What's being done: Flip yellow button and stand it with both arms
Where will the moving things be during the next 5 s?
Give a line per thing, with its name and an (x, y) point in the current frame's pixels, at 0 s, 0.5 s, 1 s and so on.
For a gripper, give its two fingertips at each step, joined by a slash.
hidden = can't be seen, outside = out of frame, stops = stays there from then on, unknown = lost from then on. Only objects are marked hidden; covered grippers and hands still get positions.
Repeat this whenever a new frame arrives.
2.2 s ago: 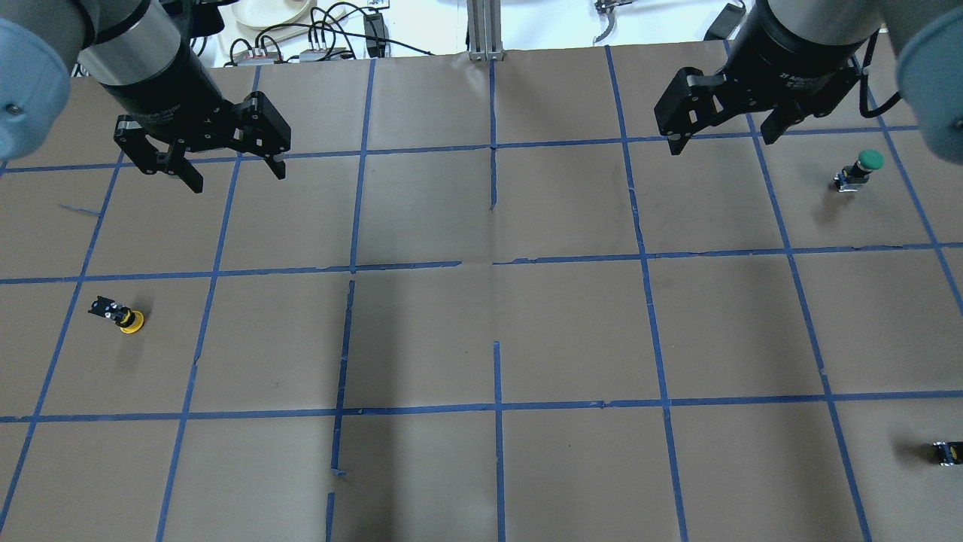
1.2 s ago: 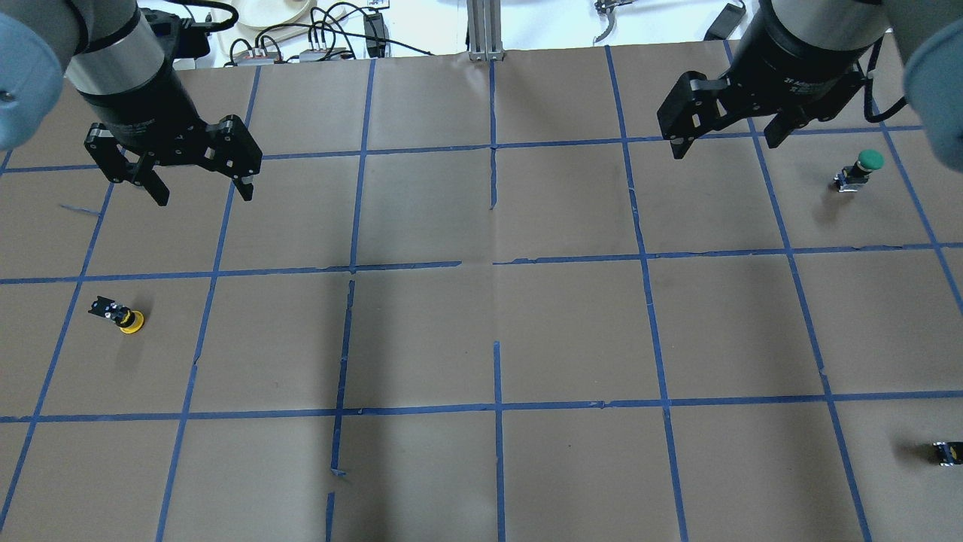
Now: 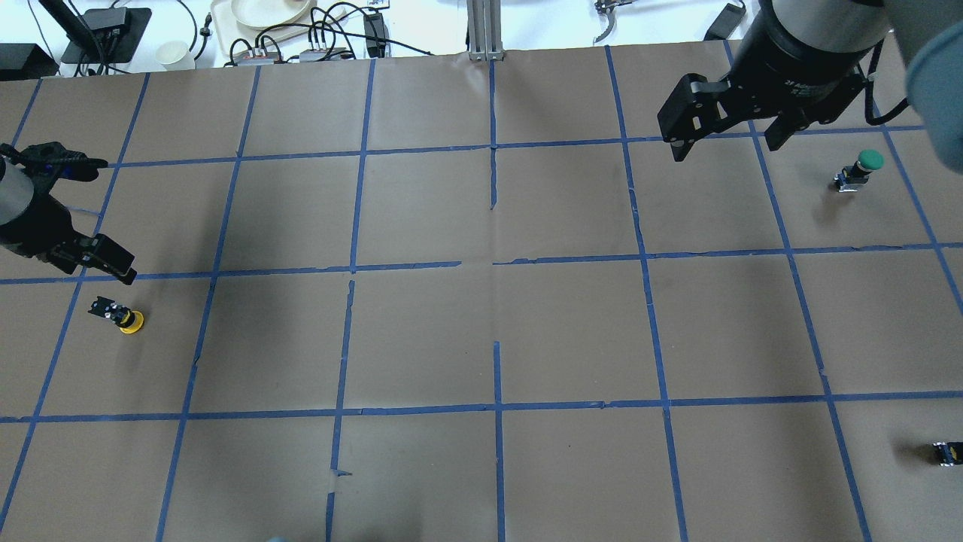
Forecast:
yellow push button: (117, 315) (117, 315) (117, 315) (117, 315) (117, 315) (152, 296) (219, 265) (336, 211) (411, 153) (469, 110) (490, 78)
robot's left gripper: (75, 266)/(131, 275) (63, 287)/(112, 300) (74, 296)/(120, 308) (85, 298)/(126, 310) (103, 305)/(123, 311) (111, 294)/(131, 298) (197, 258)/(218, 255) (317, 212)/(334, 199) (405, 159)/(414, 130) (467, 120)/(471, 81) (490, 91)/(489, 46)
robot's right gripper: (683, 151)/(771, 143) (683, 152)/(771, 143) (683, 152)/(772, 143) (683, 153)/(772, 144) (683, 153)/(772, 144) (683, 153)/(772, 144) (683, 153)/(772, 145) (684, 153)/(773, 144) (708, 134)/(795, 138) (715, 131)/(783, 176) (672, 77)/(719, 153)

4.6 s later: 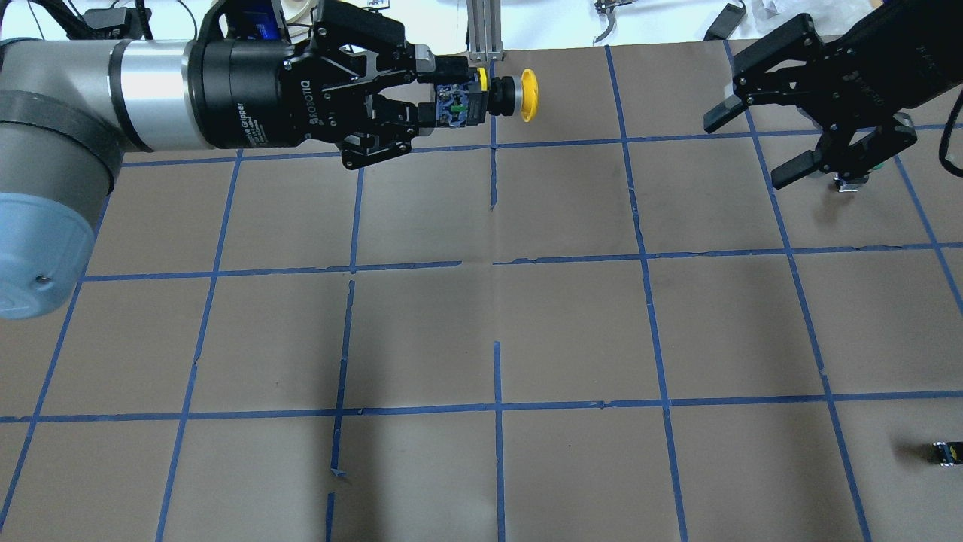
yellow push button: (483, 99) (493, 72) (502, 44) (518, 61) (521, 62) (521, 59) (522, 57) (521, 55) (521, 49) (607, 112) (730, 209)
robot's left gripper: (474, 110)/(477, 70) (492, 83)/(490, 37) (497, 66)/(491, 16) (511, 83)/(508, 35) (512, 84)/(510, 35) (512, 81)/(510, 32) (513, 78)/(511, 29) (513, 78)/(511, 29) (507, 97)/(505, 19) (477, 126)/(480, 33) (379, 149)/(390, 72)
robot's right gripper: (704, 125)/(767, 178) (666, 64)/(709, 145) outside/(661, 107) outside/(586, 91) (544, 4)/(572, 121) (536, 24)/(559, 117) (530, 16)/(551, 104) (527, 21)/(543, 88) (529, 23)/(542, 81) (572, 58)/(589, 106) (735, 189)/(766, 213)

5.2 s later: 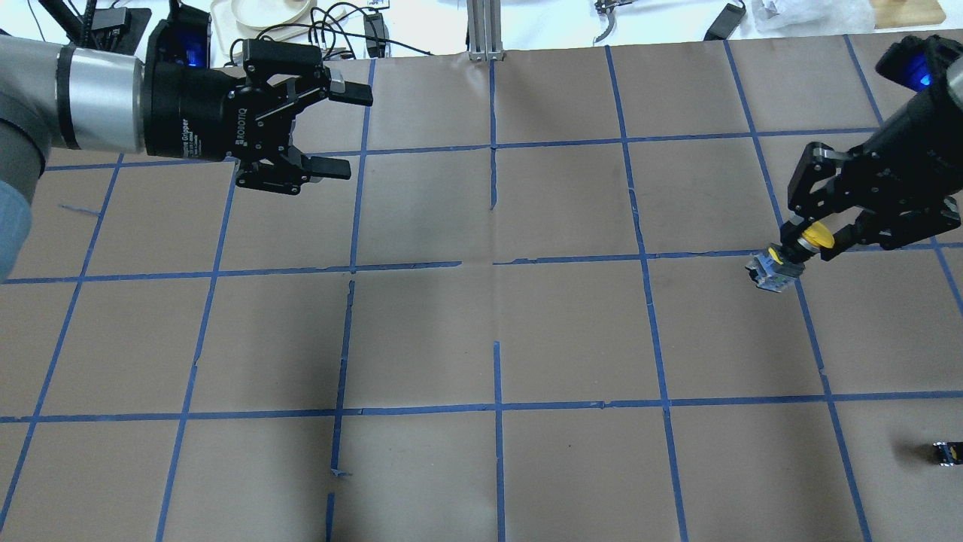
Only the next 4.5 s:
yellow push button: (788, 257) (848, 263) (907, 269) (923, 281) (920, 295) stops
robot's left gripper: (355, 166)/(376, 99) (281, 186)/(329, 145) (260, 186)/(328, 175) (234, 166)/(305, 165) (223, 163)/(292, 158) (221, 162)/(291, 157) (210, 163)/(281, 157) (203, 156)/(275, 149) stops
robot's right gripper: (783, 233)/(819, 249) (890, 257)/(929, 267) (945, 260)/outside (940, 284)/outside (941, 288)/outside (940, 271)/outside (951, 201)/outside (806, 128)/(897, 119) (679, 148)/(766, 136) (660, 164)/(748, 157)

